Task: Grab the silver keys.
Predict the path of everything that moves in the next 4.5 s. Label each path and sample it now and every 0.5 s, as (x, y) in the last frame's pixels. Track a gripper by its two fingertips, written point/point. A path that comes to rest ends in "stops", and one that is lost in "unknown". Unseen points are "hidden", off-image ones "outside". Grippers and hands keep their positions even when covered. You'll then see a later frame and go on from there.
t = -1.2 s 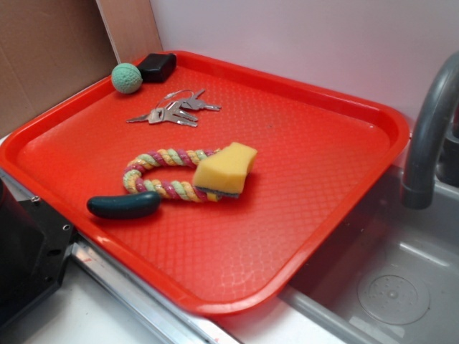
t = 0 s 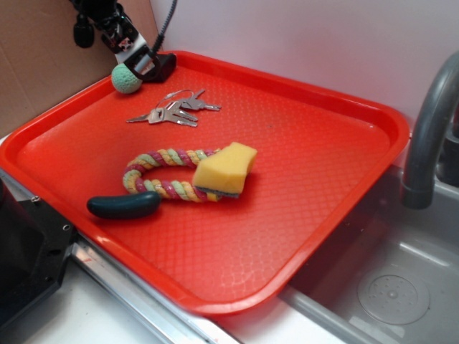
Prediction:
robot's right gripper: (129, 30)/(154, 59) (144, 77)/(160, 104) (156, 97)/(172, 118) (166, 102)/(171, 113) (165, 84)/(168, 92) (164, 42)/(170, 53) (177, 73)/(186, 97) (180, 96)/(185, 121) (180, 107)/(182, 118) (180, 110)/(181, 116)

